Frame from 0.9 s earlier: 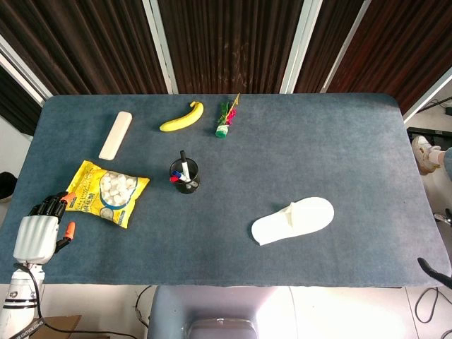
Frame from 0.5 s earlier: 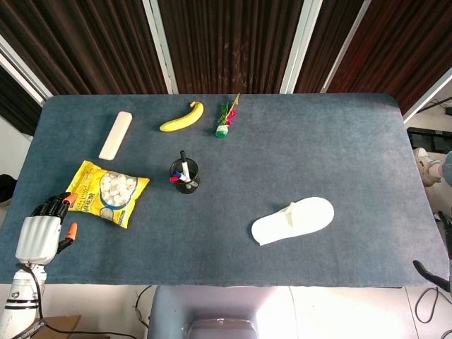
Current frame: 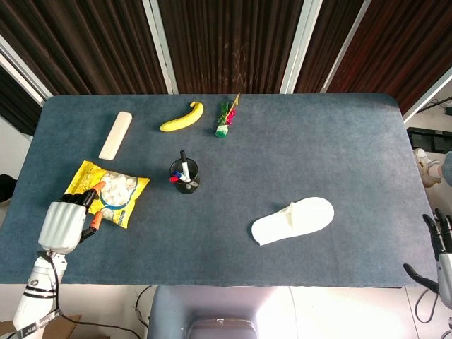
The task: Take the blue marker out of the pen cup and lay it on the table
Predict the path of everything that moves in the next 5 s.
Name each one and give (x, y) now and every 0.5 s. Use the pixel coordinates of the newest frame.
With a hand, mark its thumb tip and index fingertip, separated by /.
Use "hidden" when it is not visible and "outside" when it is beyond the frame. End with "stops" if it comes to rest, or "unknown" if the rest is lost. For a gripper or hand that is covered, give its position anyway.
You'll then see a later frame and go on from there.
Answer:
left robot hand: (100, 213)/(105, 183) (141, 200)/(151, 175) (167, 189)/(176, 167) (179, 180)/(189, 159) (188, 179)/(197, 159) (190, 178)/(197, 160) (188, 177)/(194, 161) (182, 177)/(187, 161) (178, 177)/(183, 162) (176, 177)/(181, 165) (175, 177)/(180, 167)
right robot hand: (405, 266)/(424, 215) (399, 271)/(414, 221) (397, 270)/(410, 220) (395, 270)/(407, 220) (394, 267)/(406, 218) (394, 267)/(405, 218) stops

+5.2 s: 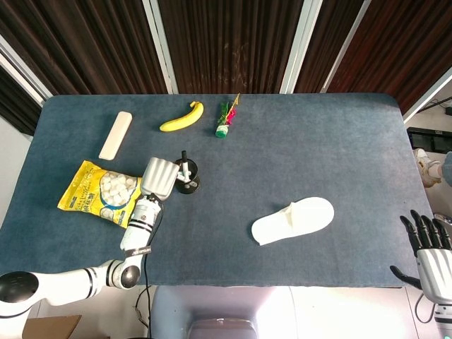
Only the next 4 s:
blue-capped marker: (185, 179) (184, 180) (182, 187) (186, 205) (176, 214) (167, 220) (159, 222) stops
left robot hand: (175, 177)/(179, 167) (175, 180)/(177, 172) (172, 188)/(174, 180) (168, 203)/(172, 195) (159, 213)/(162, 206) (149, 220)/(151, 213) (139, 223)/(144, 212) (129, 216)/(138, 195) (90, 215)/(100, 191)
right robot hand: (391, 268)/(402, 217) (390, 268)/(400, 218) (389, 269)/(397, 218) (388, 269)/(395, 219) (387, 270)/(394, 219) (387, 270)/(394, 219) (387, 270)/(393, 219) (389, 269)/(396, 218) (398, 267)/(411, 217)

